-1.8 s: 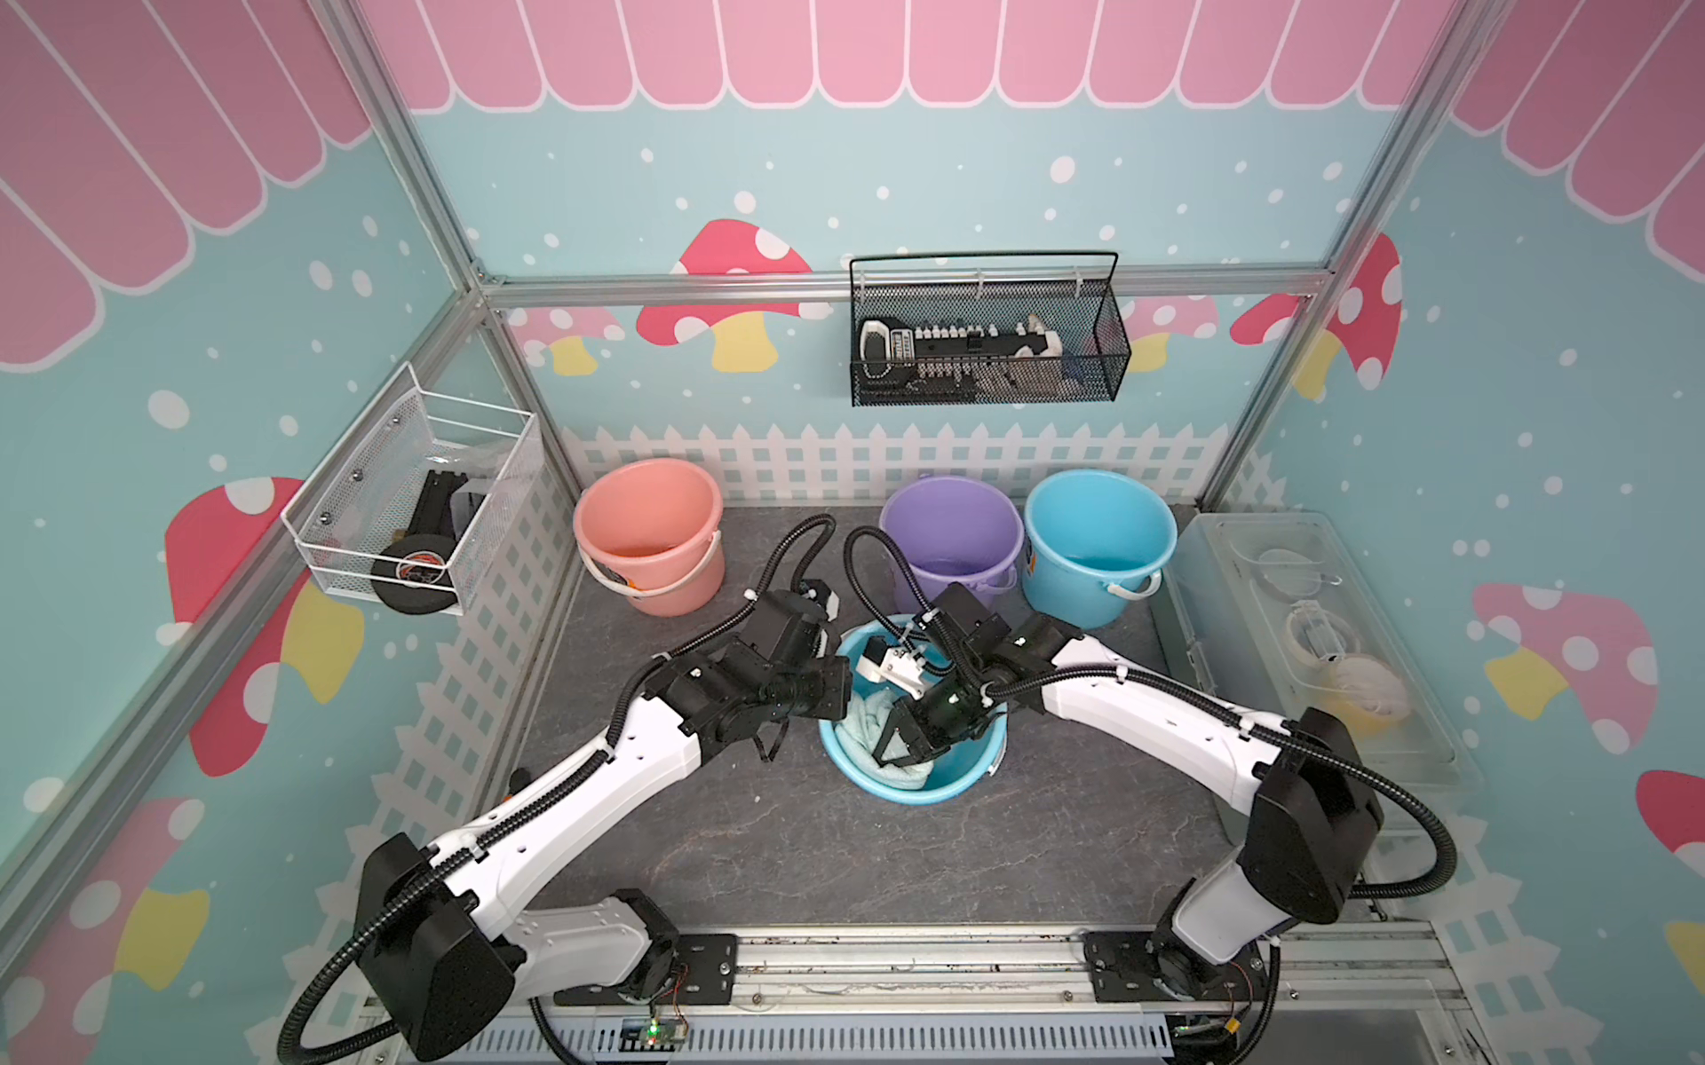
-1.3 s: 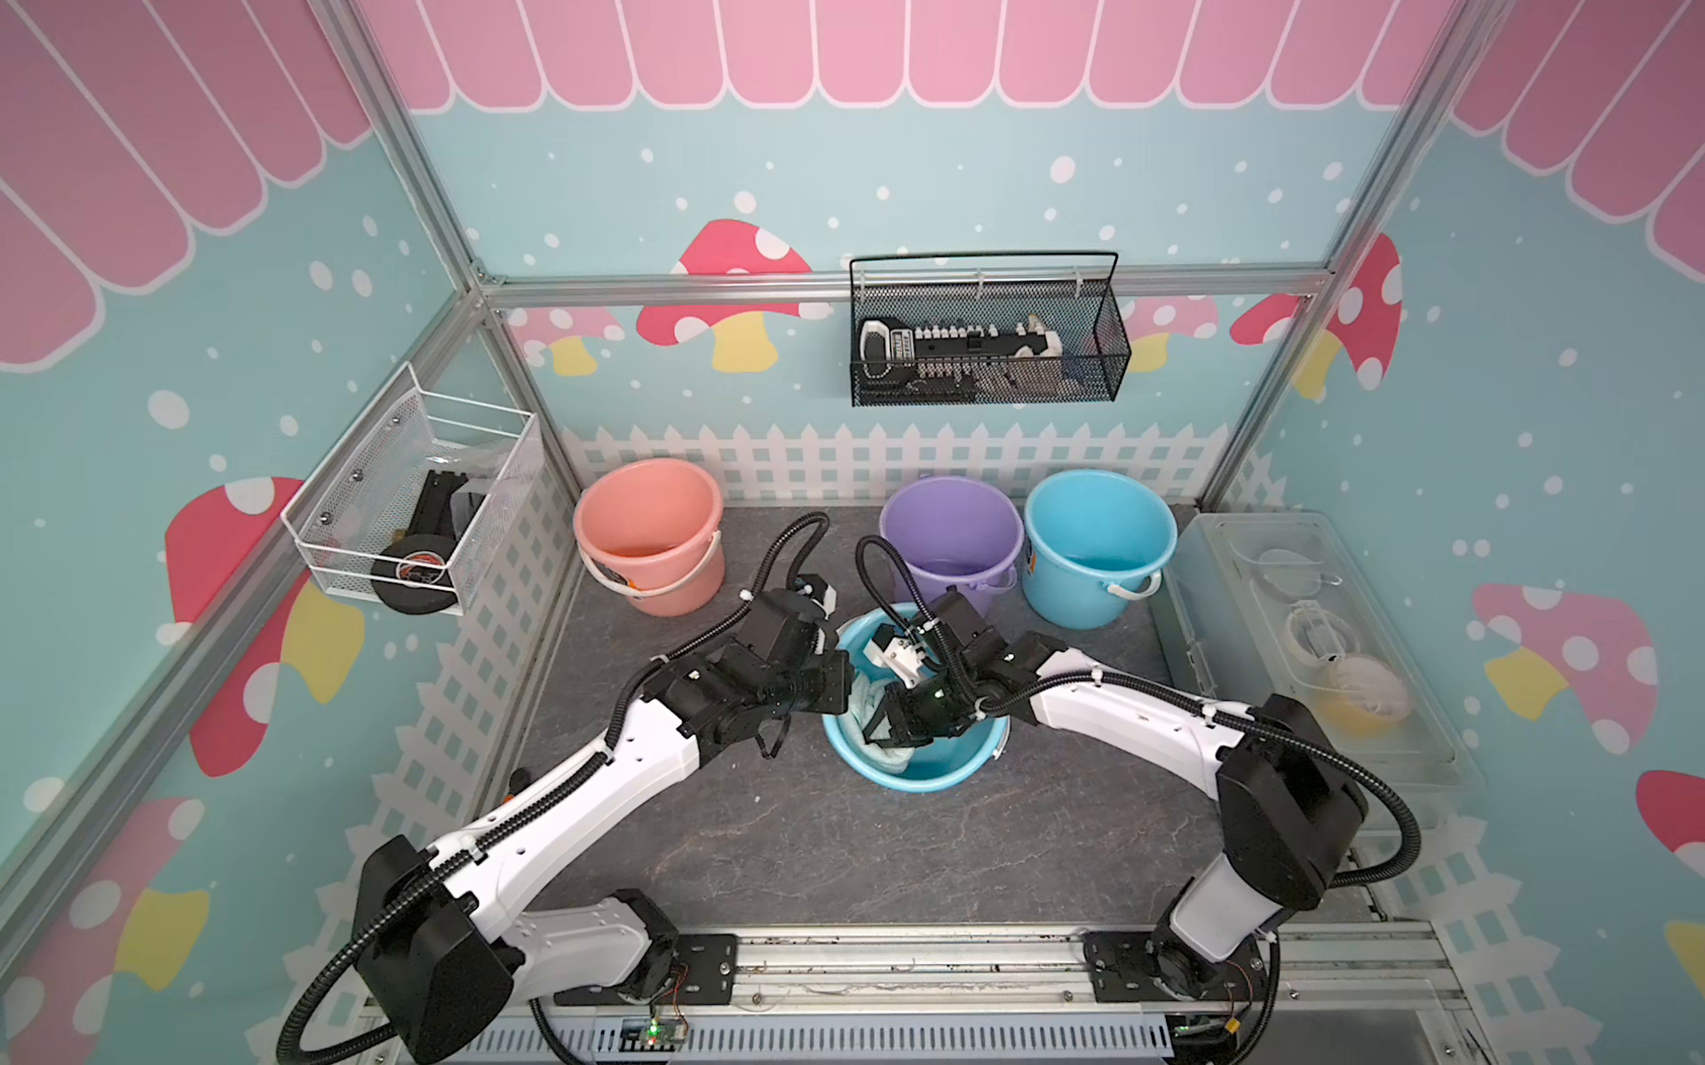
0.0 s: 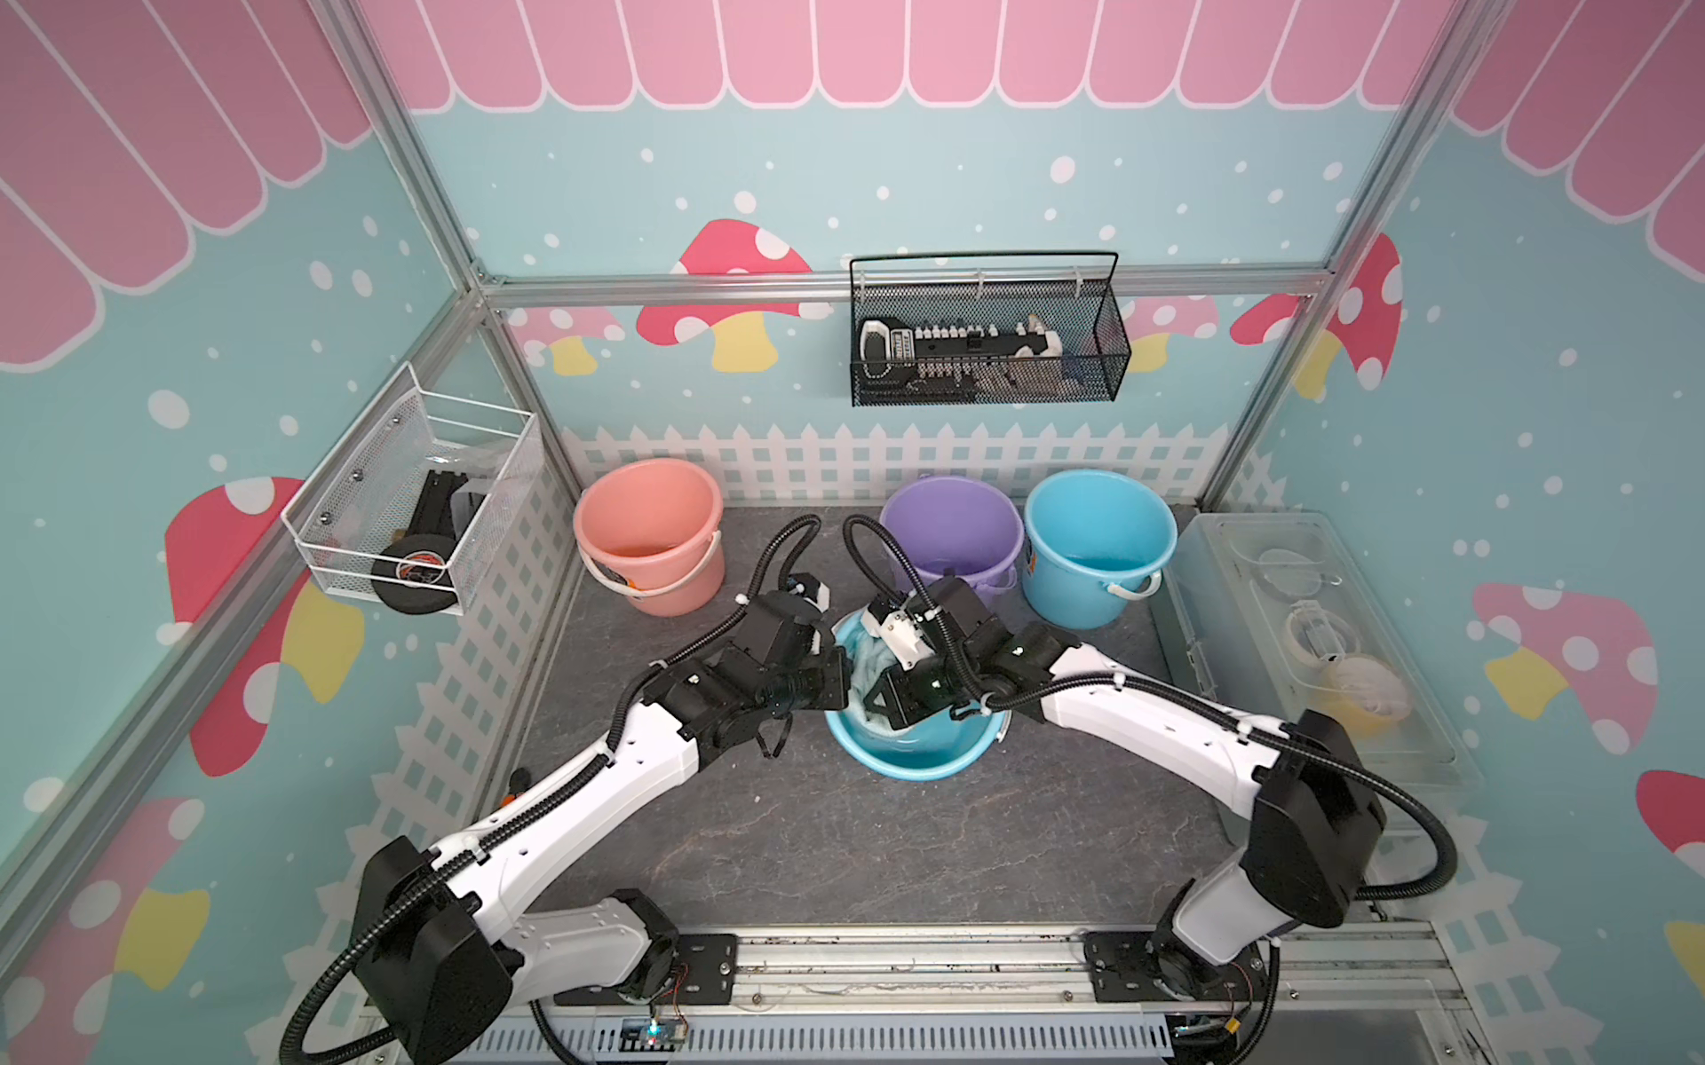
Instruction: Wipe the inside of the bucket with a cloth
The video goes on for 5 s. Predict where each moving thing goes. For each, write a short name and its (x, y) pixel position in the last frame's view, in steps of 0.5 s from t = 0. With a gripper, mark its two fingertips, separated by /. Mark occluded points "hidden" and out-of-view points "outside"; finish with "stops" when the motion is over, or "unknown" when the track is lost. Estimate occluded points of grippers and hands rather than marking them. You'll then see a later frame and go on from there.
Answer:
pale green cloth: (877, 679) (894, 679) (888, 684) (902, 712) (908, 699) (933, 705) (942, 754) (886, 768) (900, 721) (913, 674) (952, 743)
robot's right gripper: (869, 701)/(870, 700) (907, 661)/(908, 659) (894, 648)/(893, 647) (896, 678)/(896, 677) (922, 669)/(922, 668) (952, 665)/(951, 664) (969, 742)/(968, 741) (897, 770)/(896, 769) (878, 663)/(878, 662) (927, 627)/(926, 626) (982, 698)/(981, 697)

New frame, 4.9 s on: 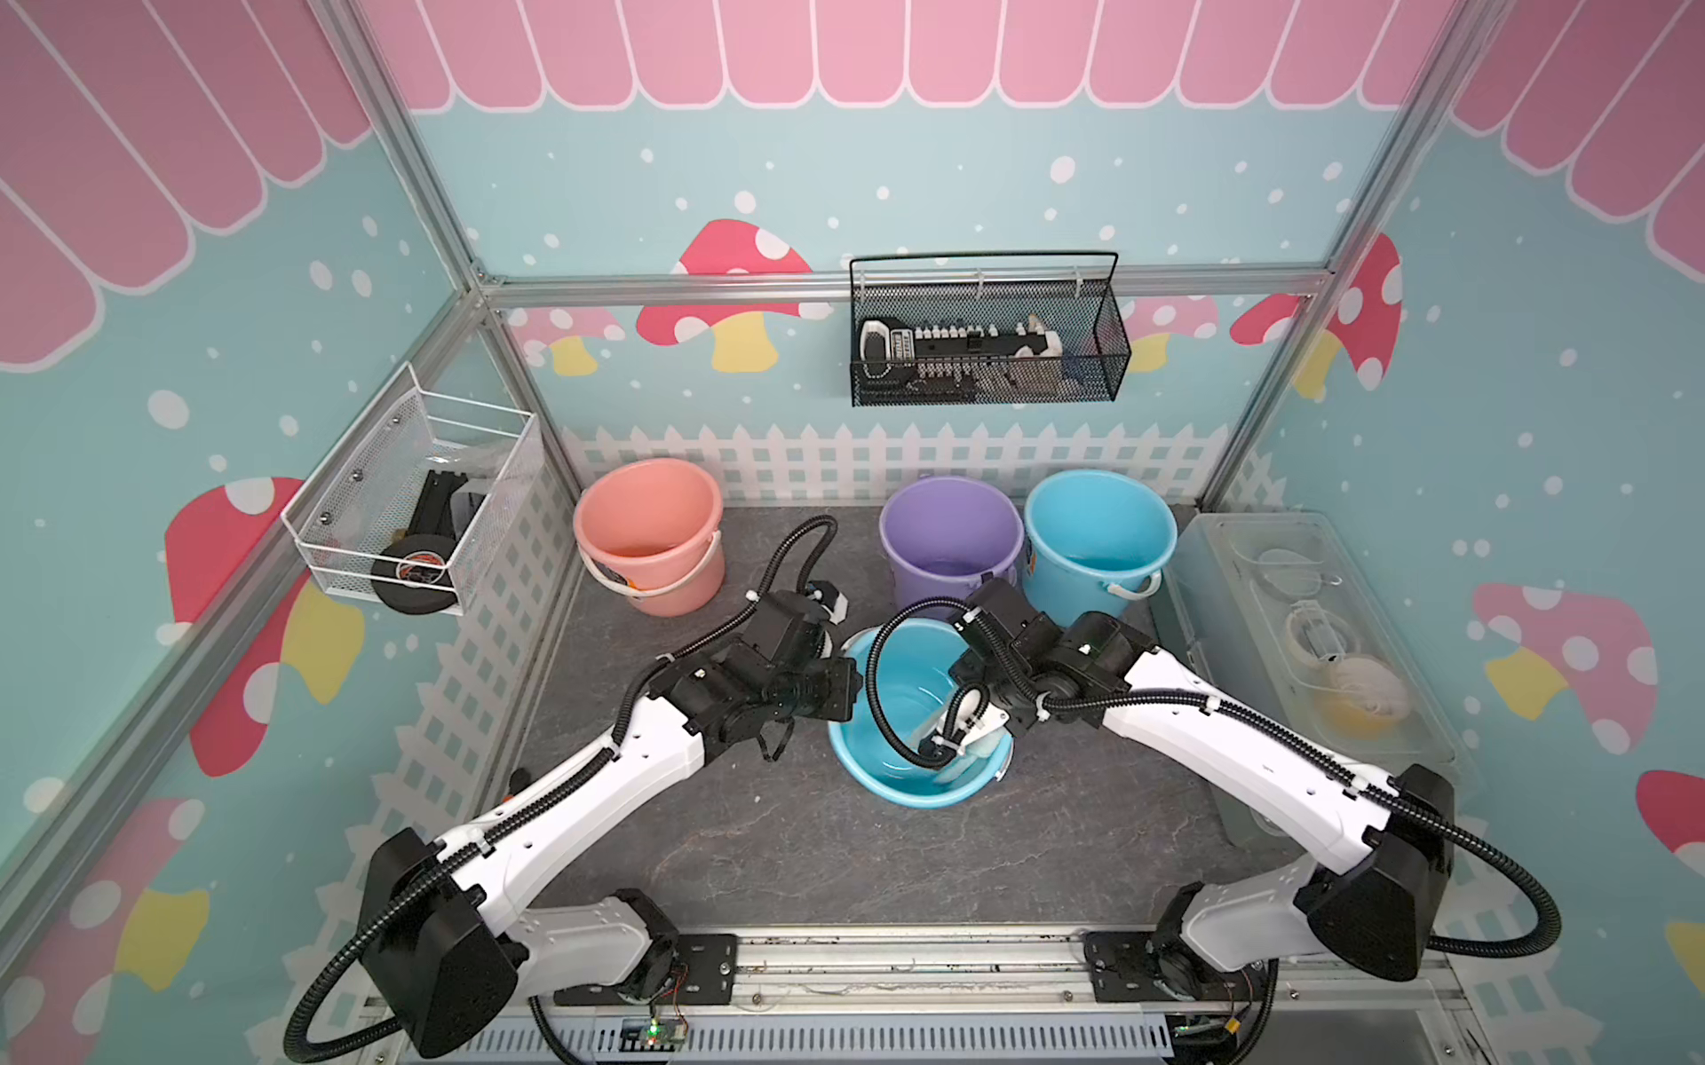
blue bucket: (919, 714) (921, 714) (923, 714) (924, 698) (931, 695) (930, 708) (924, 712) (917, 699) (875, 647) (814, 580) (808, 537)
pale green cloth: (959, 740) (910, 759) (891, 732) (902, 679) (937, 697) (936, 749) (890, 747) (884, 685) (912, 585) (953, 555) (979, 544)
robot's left gripper: (853, 681)/(858, 682) (858, 683)/(863, 683) (857, 682)/(862, 682) (855, 670)/(859, 670) (862, 665)/(867, 666) (863, 675)/(867, 675) (860, 680)/(865, 681) (859, 675)/(864, 676) (793, 637)/(798, 636) (744, 576)/(748, 574) (749, 538)/(753, 536)
robot's right gripper: (978, 685)/(977, 684) (959, 762)/(958, 761) (896, 701)/(896, 700) (913, 628)/(913, 626) (958, 638)/(958, 636) (988, 722)/(988, 721) (914, 770)/(914, 768) (881, 661)/(882, 660) (971, 543)/(972, 542) (1003, 541)/(1004, 540) (1038, 528)/(1040, 527)

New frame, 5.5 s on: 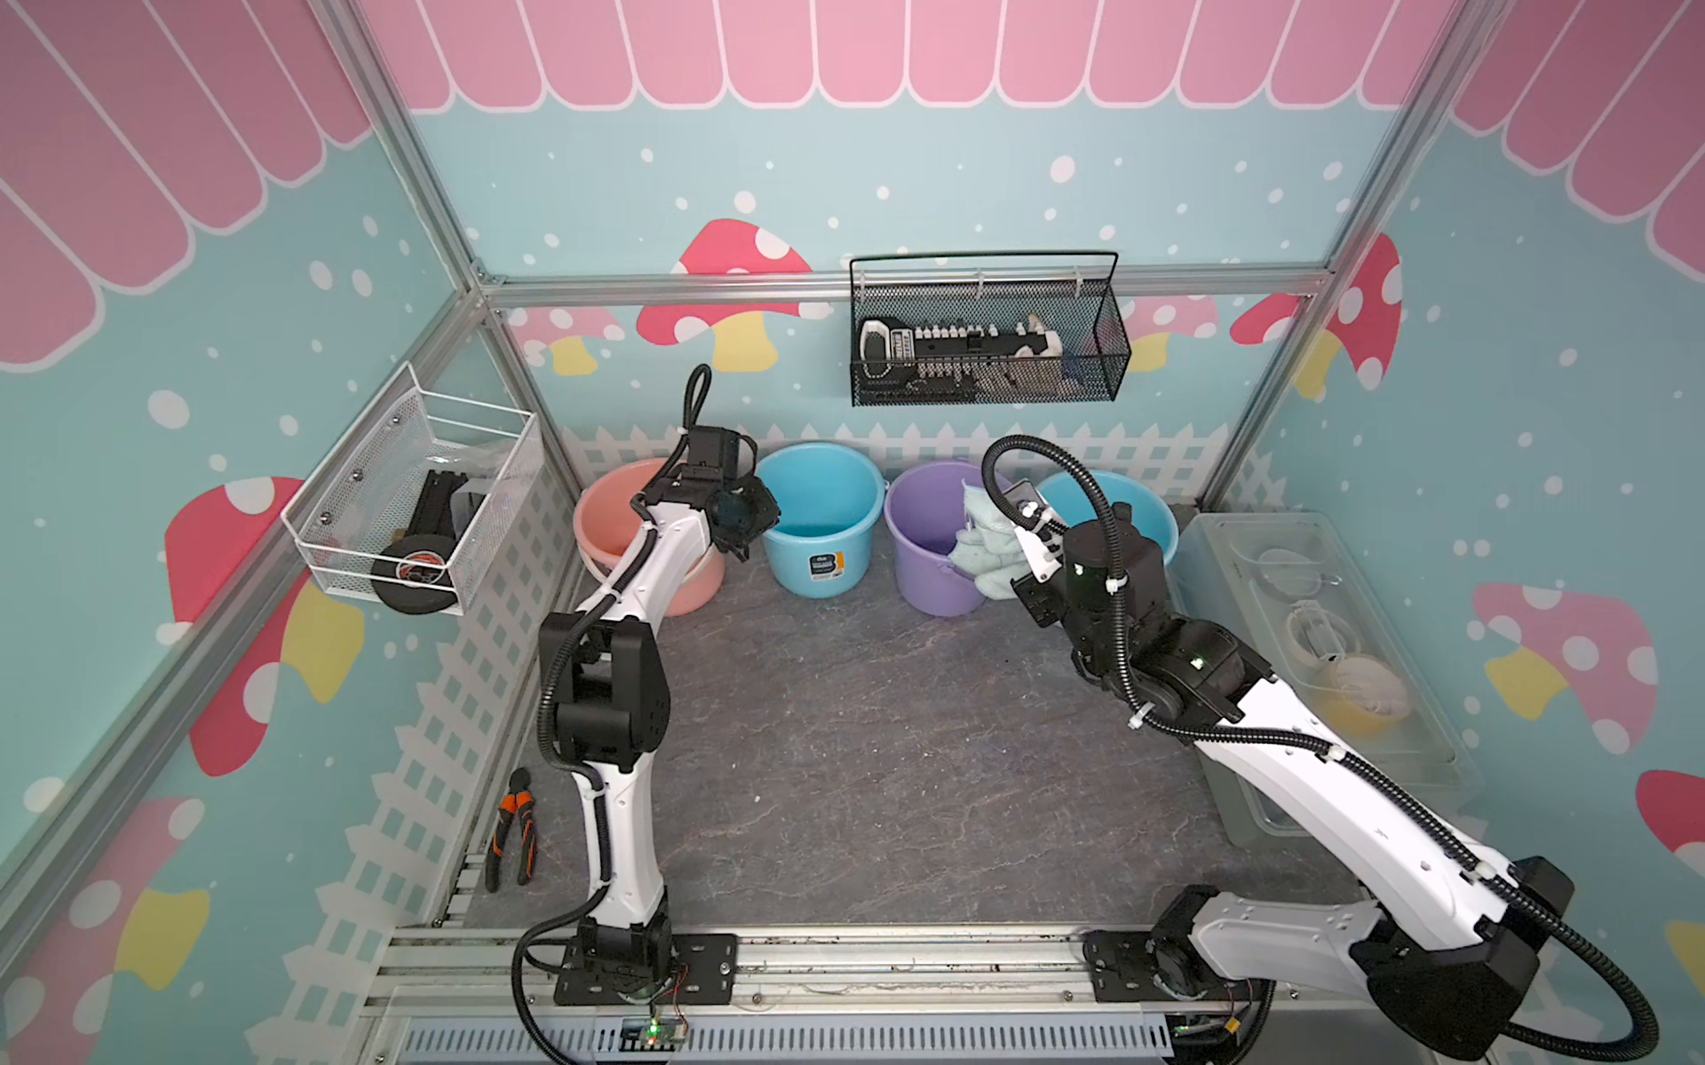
pink bucket: (653, 535) (653, 535) (653, 535) (653, 535) (653, 535) (650, 531) (652, 530) (650, 544) (665, 575) (695, 611) (818, 679)
pale green cloth: (988, 543) (988, 543) (988, 543) (986, 548) (986, 548) (995, 555) (996, 558) (1001, 564) (1009, 575) (1016, 588) (1012, 591)
robot's left gripper: (759, 523)/(772, 514) (758, 528)/(763, 525) (752, 538)/(766, 528) (695, 534)/(716, 519) (650, 565)/(664, 531) (657, 555)/(662, 520) (650, 566)/(652, 537) (648, 578)/(648, 574) (612, 624)/(611, 620) (625, 673)/(626, 668) (744, 694)/(748, 691)
robot's right gripper: (1042, 530)/(1044, 530) (1043, 530)/(1044, 529) (1041, 531)/(1042, 530) (1038, 536)/(1040, 535) (1035, 539)/(1036, 538) (1047, 541)/(1048, 540) (1047, 543)/(1049, 542) (1049, 544)/(1050, 543) (1057, 557)/(1059, 556) (1062, 571)/(1064, 570) (1061, 574)/(1062, 573)

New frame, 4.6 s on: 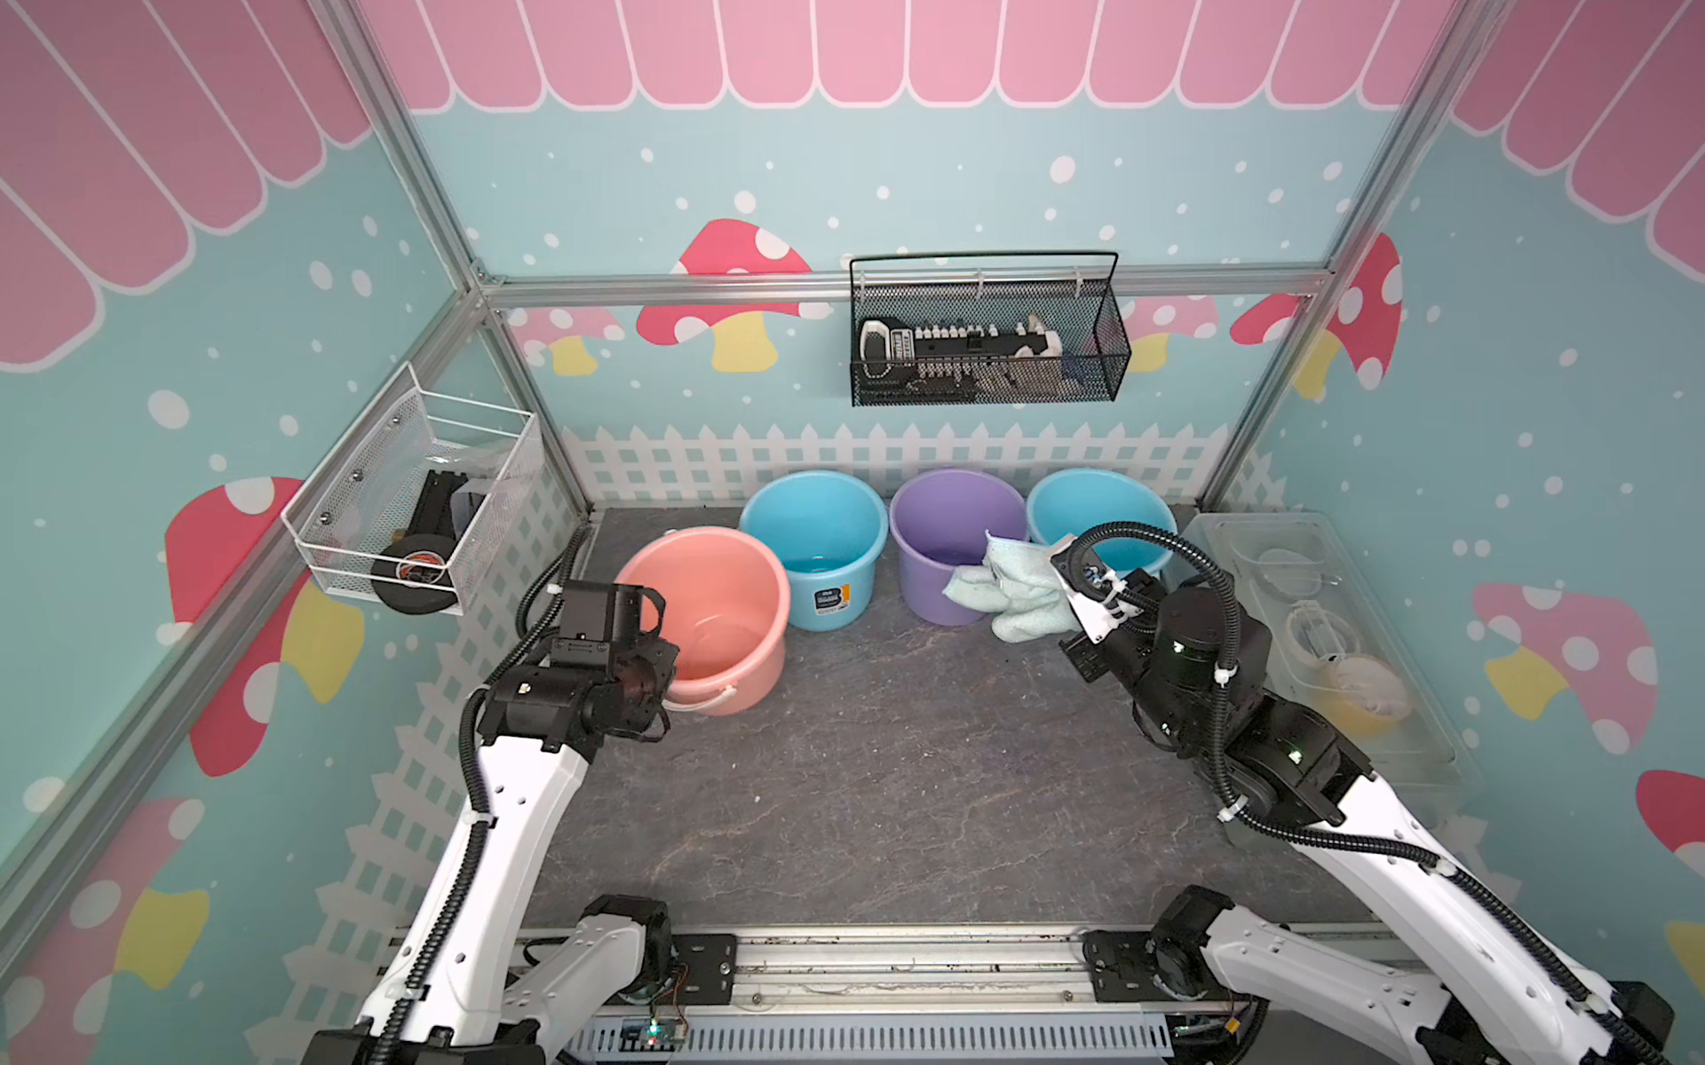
pink bucket: (703, 620) (836, 684) (902, 704) (932, 714) (942, 724) (948, 735) (950, 744) (954, 748) (953, 757) (943, 757) (939, 742)
pale green cloth: (1018, 591) (1002, 599) (962, 627) (932, 691) (940, 738) (938, 769) (929, 765) (964, 785) (961, 804) (923, 788) (918, 768)
robot's left gripper: (655, 674)/(657, 669) (774, 690)/(778, 689) (849, 688)/(852, 688) (861, 689)/(865, 689) (881, 700)/(885, 700) (887, 707)/(891, 708) (887, 707)/(891, 708) (886, 715)/(890, 716) (885, 716)/(889, 717) (879, 714)/(883, 715) (868, 702)/(872, 703)
robot's right gripper: (1065, 571)/(1067, 570) (1052, 570)/(1054, 569) (1010, 583)/(1011, 582) (951, 674)/(951, 673) (940, 705)/(940, 704) (921, 751)/(921, 750) (921, 722)/(921, 721) (976, 757)/(976, 756) (961, 813)/(960, 812) (899, 786)/(899, 784) (893, 722)/(893, 720)

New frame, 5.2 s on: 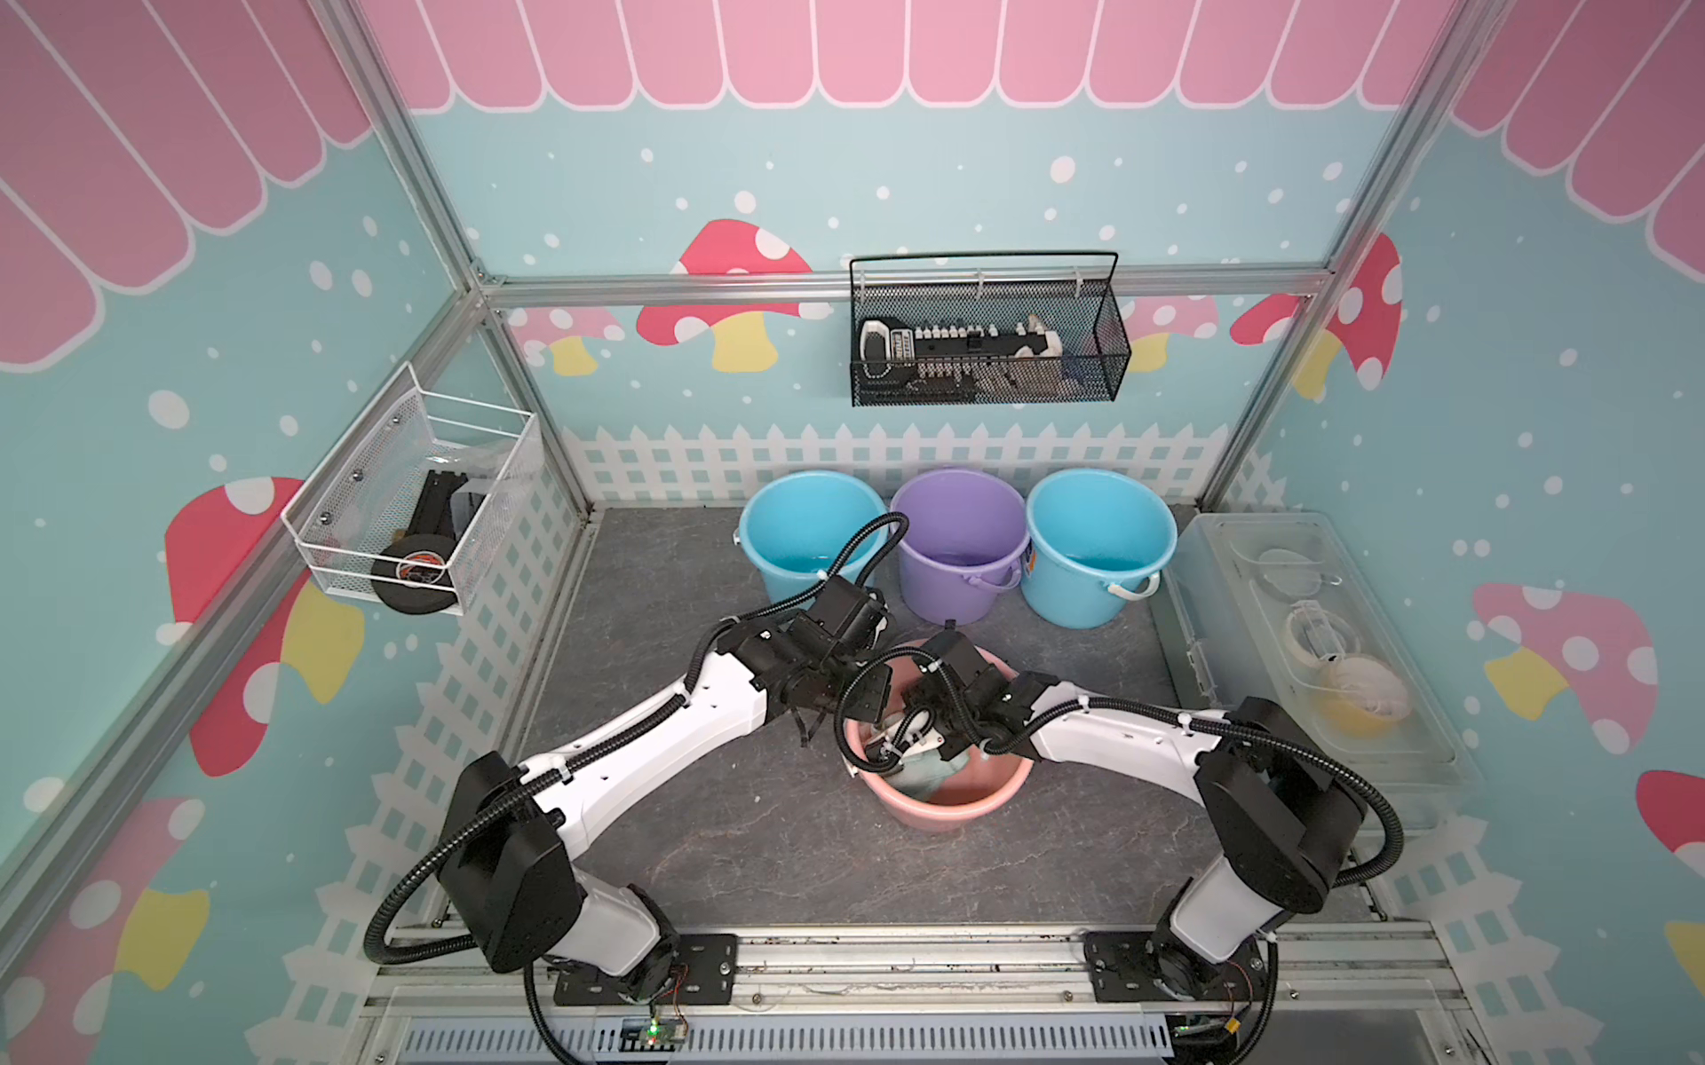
pale green cloth: (922, 761) (946, 774) (961, 787) (925, 780) (917, 764) (943, 765) (965, 785) (943, 793) (925, 782) (926, 767) (931, 727)
robot's right gripper: (912, 711)/(911, 710) (966, 728)/(965, 726) (956, 792)/(955, 791) (901, 784)/(900, 783) (892, 722)/(892, 721) (933, 717)/(932, 716) (975, 772)/(975, 771) (940, 813)/(939, 812) (889, 772)/(888, 771) (904, 733)/(903, 732) (939, 697)/(938, 696)

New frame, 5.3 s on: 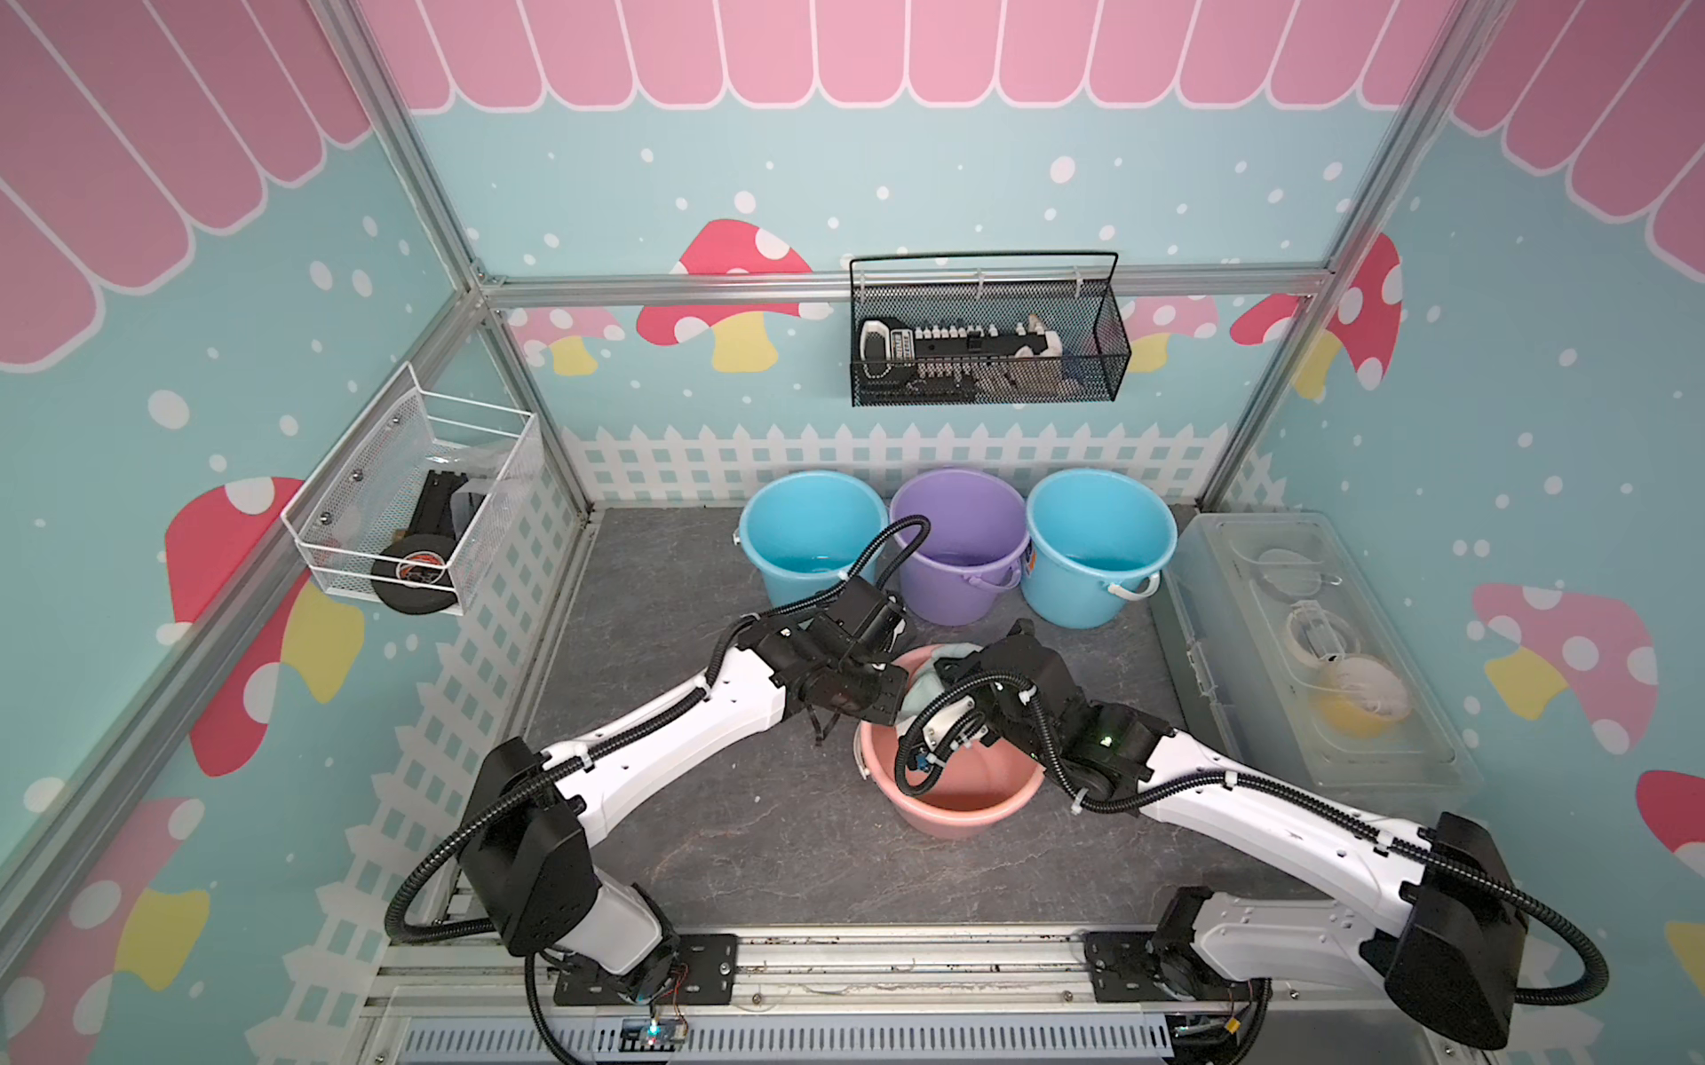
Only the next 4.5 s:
pale green cloth: (935, 692) (930, 683) (925, 730) (930, 758) (940, 747) (949, 728) (960, 743) (964, 761) (976, 768) (984, 760)
robot's right gripper: (943, 665)/(942, 664) (933, 656)/(933, 655) (923, 691)/(923, 690) (920, 735)/(919, 734) (939, 701)/(939, 700) (972, 672)/(971, 671) (957, 704)/(956, 703) (947, 740)/(946, 738) (964, 734)/(963, 732) (999, 707)/(998, 706)

